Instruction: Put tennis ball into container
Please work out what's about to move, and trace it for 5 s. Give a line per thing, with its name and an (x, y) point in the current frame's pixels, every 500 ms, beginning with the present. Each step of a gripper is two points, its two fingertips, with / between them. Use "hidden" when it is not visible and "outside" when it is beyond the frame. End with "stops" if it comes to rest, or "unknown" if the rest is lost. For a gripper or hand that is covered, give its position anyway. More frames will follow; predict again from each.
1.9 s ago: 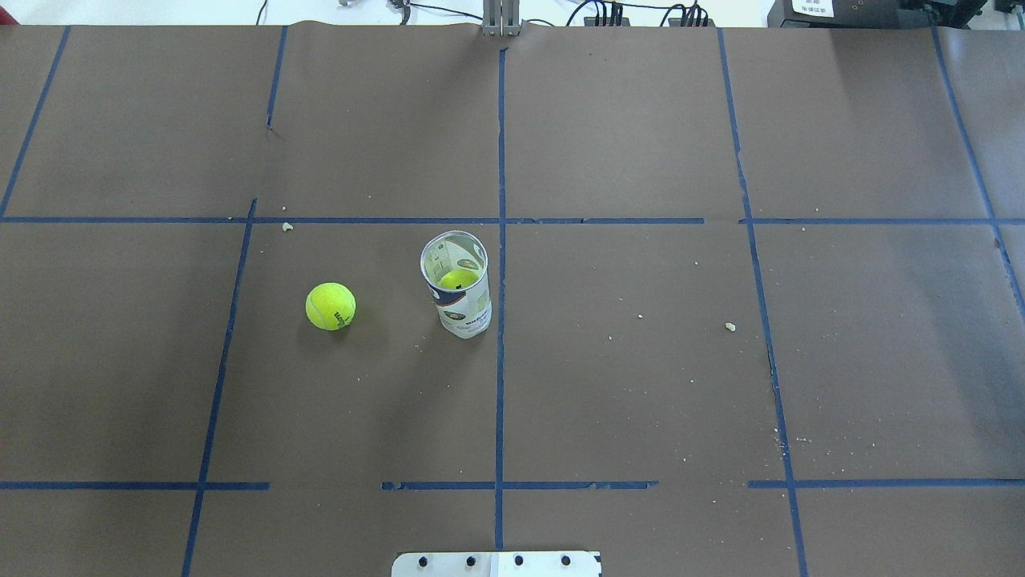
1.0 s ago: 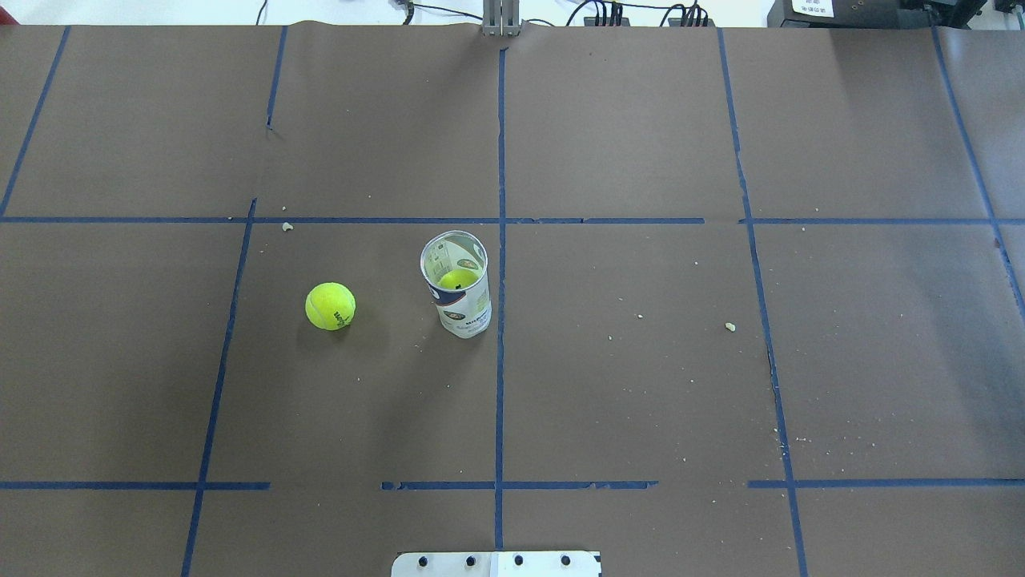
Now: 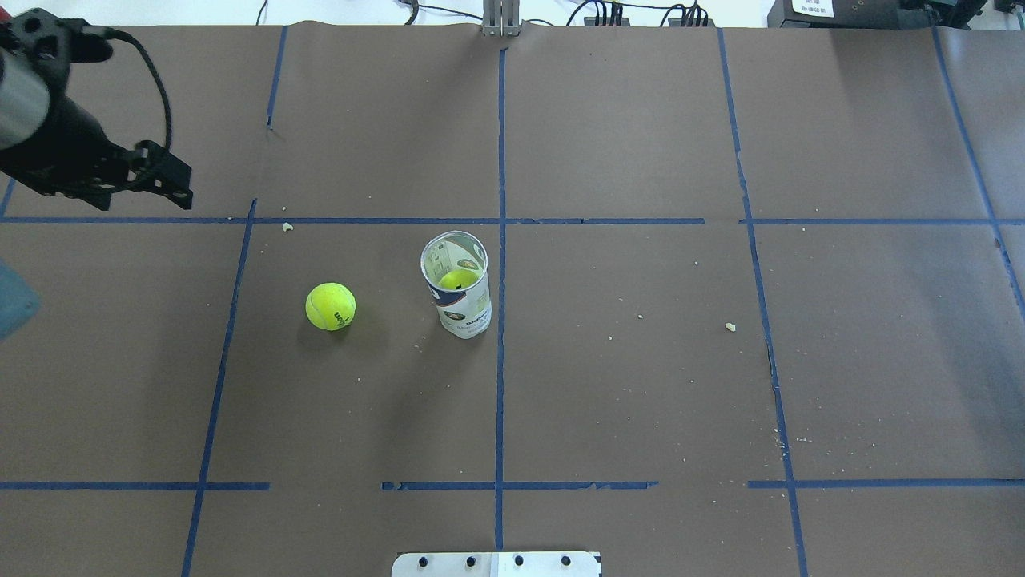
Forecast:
yellow tennis ball: (330, 306) (330, 306) (330, 306) (330, 306) (330, 306) (330, 306) (333, 306) (317, 285) (278, 239) (279, 197) (402, 216)
robot's left gripper: (109, 201)/(185, 202) (240, 235)/(307, 240) (295, 283)/(355, 284) (296, 293)/(355, 295) (300, 294)/(358, 296) (304, 301)/(361, 302) (305, 304)/(362, 306) (309, 302)/(348, 303) (262, 248)/(308, 250) (248, 195)/(306, 194) (372, 221)/(429, 214)

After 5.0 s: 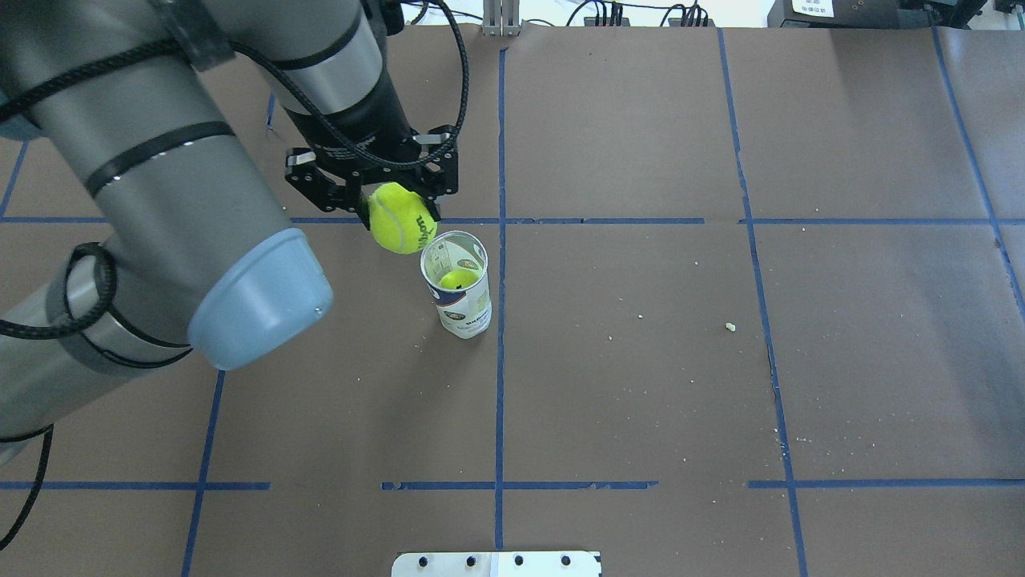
yellow tennis ball: (402, 216) (445, 236) (453, 250) (456, 262) stops
robot's left gripper: (372, 221)/(429, 214) (428, 242)/(480, 234) (418, 247)/(474, 239) (403, 246)/(482, 235) (351, 214)/(430, 209) (125, 106)/(201, 115) outside outside outside outside outside

